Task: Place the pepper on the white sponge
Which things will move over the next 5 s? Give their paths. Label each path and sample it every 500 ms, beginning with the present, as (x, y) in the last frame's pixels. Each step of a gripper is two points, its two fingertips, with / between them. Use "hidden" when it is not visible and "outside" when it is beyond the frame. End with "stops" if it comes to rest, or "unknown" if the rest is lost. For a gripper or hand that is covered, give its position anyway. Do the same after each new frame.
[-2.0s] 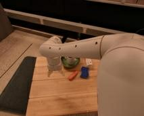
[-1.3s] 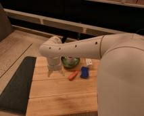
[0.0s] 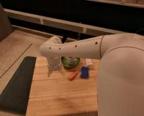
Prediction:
robot's right gripper: (50, 77)/(64, 75) (50, 77)/(64, 75) (55, 78)/(68, 78) (65, 78)/(78, 81) (71, 74)/(83, 77) (70, 71)/(81, 75) (68, 71)/(78, 75) (65, 73)/(75, 76) (66, 76)/(77, 80) stops

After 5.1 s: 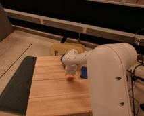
orange pepper: (73, 76) (73, 76) (73, 76) (73, 76) (73, 76) (73, 76) (79, 74) (83, 73) (85, 73) stops
robot's right gripper: (66, 76)/(77, 80) (66, 76)/(77, 80) (67, 75)/(77, 79) (68, 75)/(78, 79) (69, 75)/(75, 77) (72, 77)/(73, 77) (78, 75)/(79, 76) (82, 74)/(83, 75) (83, 74)/(84, 75) (84, 73)/(85, 74) (81, 72)/(88, 76)

